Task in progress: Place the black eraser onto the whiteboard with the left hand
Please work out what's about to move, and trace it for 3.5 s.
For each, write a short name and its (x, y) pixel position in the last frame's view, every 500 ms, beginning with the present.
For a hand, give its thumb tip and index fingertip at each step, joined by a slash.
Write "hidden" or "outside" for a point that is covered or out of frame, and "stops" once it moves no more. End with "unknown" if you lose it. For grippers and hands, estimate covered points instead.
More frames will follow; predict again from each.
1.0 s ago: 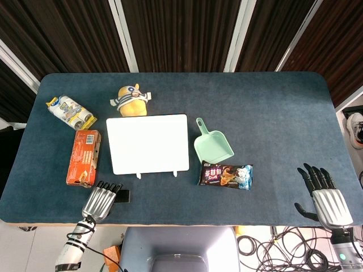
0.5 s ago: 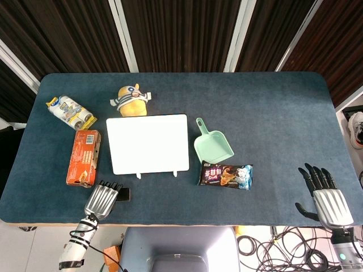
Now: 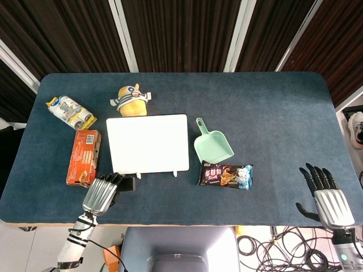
black eraser: (119, 184) (124, 152) (132, 140) (134, 137) (133, 138) stops
left robot hand: (116, 192)/(124, 176) (122, 160)/(126, 144) (129, 148)/(136, 133) (131, 145)/(140, 130) (131, 147)/(139, 129) (130, 148)/(140, 128) (131, 151)/(142, 125) (91, 185)/(95, 151)

